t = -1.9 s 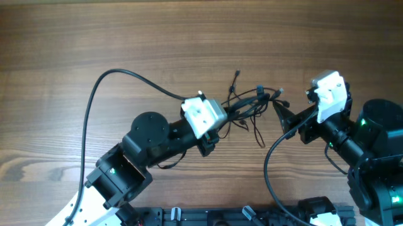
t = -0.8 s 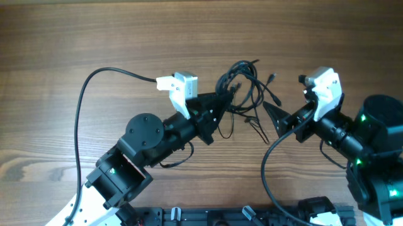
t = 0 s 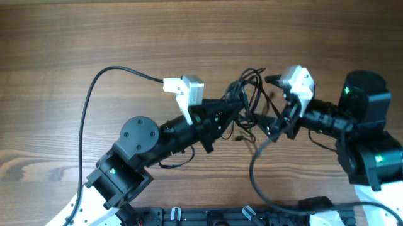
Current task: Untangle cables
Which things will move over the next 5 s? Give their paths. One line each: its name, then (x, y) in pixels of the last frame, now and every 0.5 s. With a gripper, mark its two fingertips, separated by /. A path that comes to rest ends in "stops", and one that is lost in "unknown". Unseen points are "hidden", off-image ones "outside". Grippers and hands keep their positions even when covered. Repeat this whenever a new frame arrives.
thick black cable: (247, 93) (238, 86) (240, 95) (247, 108) (251, 115) (240, 118) (195, 109) (158, 100) (179, 110) (241, 121) (258, 132)
thin black cable with silver plug: (246, 110) (241, 107) (243, 112) (247, 118) (250, 121) (249, 124) (232, 114) (184, 121) (178, 135) (211, 141) (220, 144)
thin black cable with dark plugs: (247, 108) (241, 104) (242, 109) (245, 114) (246, 115) (254, 110) (237, 95) (163, 82) (167, 110) (198, 116) (217, 122)
robot's left gripper: (242, 103)/(242, 104) (227, 89)/(227, 89) (235, 102)/(235, 102) (233, 115)/(233, 115) (244, 131)/(244, 131) (242, 132)/(242, 132) (176, 104)/(177, 105) (126, 101)/(126, 101) (167, 115)/(167, 115) (231, 122)/(231, 122) (249, 133)/(249, 133)
robot's right gripper: (246, 114)/(265, 80) (257, 97)/(286, 72) (266, 86)/(301, 66) (249, 118)/(271, 81) (246, 117)/(264, 80) (313, 62)/(360, 61) (339, 62)/(388, 68) (352, 62)/(402, 73) (252, 101)/(277, 71) (257, 133)/(278, 99) (258, 136)/(272, 106)

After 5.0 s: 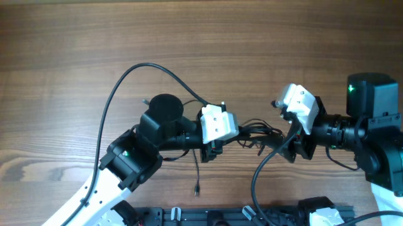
thick black cable: (258, 132) (259, 116) (259, 99) (259, 90) (257, 91) (251, 90) (250, 97) (252, 101) (254, 103) (255, 104) (244, 100)
thin black cable with silver plug: (220, 144) (222, 138) (223, 132) (224, 129) (224, 129) (221, 128) (220, 128) (221, 130) (222, 131) (222, 132) (220, 126)
thin black cable with dark plugs: (217, 122) (218, 119) (220, 116) (220, 114) (220, 113) (218, 114) (217, 116) (217, 115) (217, 114) (217, 113) (213, 116)
robot's left gripper: (249, 133)/(249, 133) (239, 99)/(252, 131) (222, 97)/(245, 93) (245, 100)/(258, 93) (250, 91)/(257, 86) (248, 89)/(248, 89) (238, 90)/(238, 90) (238, 91)/(238, 91) (231, 94)/(231, 94) (242, 101)/(242, 101) (228, 95)/(228, 95)
robot's right gripper: (258, 136)/(272, 106) (267, 108)/(267, 107) (274, 84)/(274, 84) (269, 86)/(269, 86) (264, 90)/(264, 90) (268, 88)/(269, 86) (277, 93)/(299, 78) (264, 102)/(282, 83) (255, 112)/(268, 85) (266, 91)/(266, 91) (301, 77)/(302, 76)

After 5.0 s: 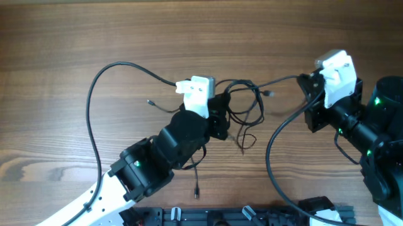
thick black cable: (244, 100) (238, 100) (256, 101) (268, 112) (266, 90) (264, 82) (261, 75) (259, 76) (258, 85) (257, 97) (257, 108)
thin black cable with silver plug: (220, 126) (219, 132) (225, 132) (230, 135) (230, 129) (230, 127) (228, 126) (227, 127) (225, 131) (221, 134) (217, 137)
thin black cable with dark plugs: (213, 116) (211, 116) (217, 115) (224, 118) (224, 110) (224, 108) (221, 103) (220, 102) (218, 105) (217, 107) (215, 110)
robot's left gripper: (228, 95)/(228, 95) (225, 95)/(225, 95) (244, 97)/(244, 97) (261, 110)/(261, 110) (231, 85)/(246, 94) (228, 91)/(245, 99) (237, 97)/(251, 98) (257, 87)/(257, 87) (250, 98)/(250, 98) (244, 99)/(244, 99) (250, 103)/(250, 103)
robot's right gripper: (301, 77)/(302, 76) (294, 85)/(336, 66) (272, 102)/(304, 74) (272, 103)/(285, 87) (280, 81)/(281, 80) (279, 74)/(280, 73) (281, 64)/(282, 64) (277, 71)/(278, 70) (270, 77)/(300, 50) (265, 105)/(284, 76) (262, 108)/(264, 103)

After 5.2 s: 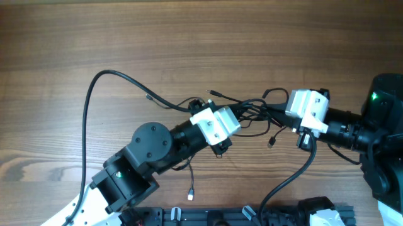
thick black cable: (257, 110) (233, 96) (216, 88) (225, 82) (236, 84) (257, 89) (263, 89) (297, 60) (314, 90) stops
thin black cable with silver plug: (217, 137) (206, 133) (198, 132) (202, 129) (210, 129) (227, 132) (230, 131) (250, 126) (264, 129) stops
thin black cable with dark plugs: (215, 110) (204, 112) (196, 113) (199, 111) (206, 107) (217, 110) (220, 112) (238, 110) (249, 110) stops
robot's left gripper: (251, 103)/(251, 103) (220, 83)/(220, 83) (193, 73)/(193, 73) (211, 78)/(211, 78) (223, 81)/(223, 81) (251, 103)/(251, 103) (242, 111)/(242, 111) (228, 119)/(228, 119) (199, 98)/(225, 121) (146, 86)/(187, 88) (154, 89)/(189, 88)
robot's right gripper: (262, 108)/(262, 108) (265, 94)/(266, 94) (271, 86)/(271, 86) (274, 85)/(312, 61) (254, 111)/(277, 76) (278, 70)/(319, 60) (281, 69)/(323, 59) (319, 41)/(370, 40) (338, 49)/(389, 57) (333, 75)/(367, 94) (322, 80)/(349, 92)

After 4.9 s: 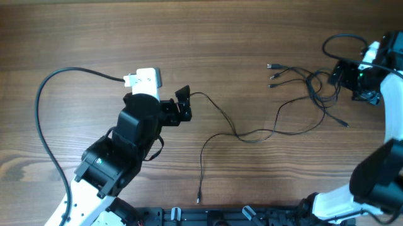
thick black cable: (315, 89) (313, 89) (296, 47) (277, 80) (267, 93) (256, 103) (252, 93) (252, 87) (259, 100) (264, 86) (268, 72)
thin black cable with silver plug: (264, 129) (264, 129) (268, 119) (260, 126) (248, 127) (237, 130) (228, 133) (221, 135) (227, 135) (235, 130) (242, 126)
thin black cable with dark plugs: (249, 110) (249, 110) (246, 100) (236, 106) (240, 115) (242, 119) (237, 116) (234, 114) (239, 116) (263, 110) (286, 104)
robot's left gripper: (152, 88)/(188, 87) (160, 93)/(194, 92) (187, 88)/(213, 93) (220, 80)/(241, 110) (234, 69)/(254, 105) (256, 90)/(256, 90) (247, 76)/(247, 76) (247, 76)/(247, 76) (260, 92)/(260, 92) (264, 106)/(264, 106) (221, 96)/(221, 96)
robot's right gripper: (328, 78)/(357, 92) (316, 85)/(320, 86) (301, 57)/(301, 57) (293, 75)/(293, 75) (290, 85)/(290, 85) (265, 91)/(265, 91) (268, 85)/(288, 71) (275, 74)/(298, 60) (271, 73)/(292, 58) (300, 54)/(330, 52) (330, 49)/(368, 54)

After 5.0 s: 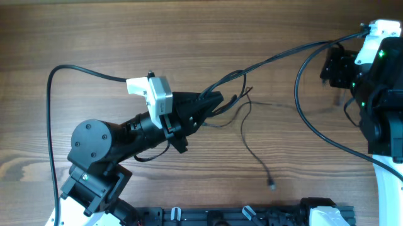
thick black cable: (268, 72) (248, 96) (248, 107) (251, 101) (255, 100) (258, 102) (254, 90) (223, 80) (233, 87) (234, 104) (193, 114)
thin black cable with silver plug: (242, 126) (245, 139) (248, 147) (246, 152) (246, 154) (246, 154) (244, 152) (236, 148) (234, 149) (233, 151) (217, 153)
thin black cable with dark plugs: (286, 104) (293, 98) (296, 96) (296, 97) (298, 98) (299, 99) (299, 99) (299, 97) stops
robot's left gripper: (221, 96)/(221, 96) (217, 91)/(217, 91) (254, 114)/(254, 114) (251, 97)/(255, 114) (245, 88)/(252, 115) (237, 88)/(244, 108) (243, 95)/(243, 95) (177, 62)/(177, 62) (217, 67)/(217, 67) (264, 100)/(264, 100) (196, 93)/(196, 93)
robot's right gripper: (330, 49)/(368, 54) (269, 89)/(291, 62) (262, 107)/(273, 69) (267, 88)/(267, 88) (286, 64)/(286, 64) (282, 71)/(282, 71) (281, 74)/(281, 74) (323, 50)/(327, 50) (270, 77)/(288, 56) (252, 65)/(273, 50) (281, 50)/(312, 48)

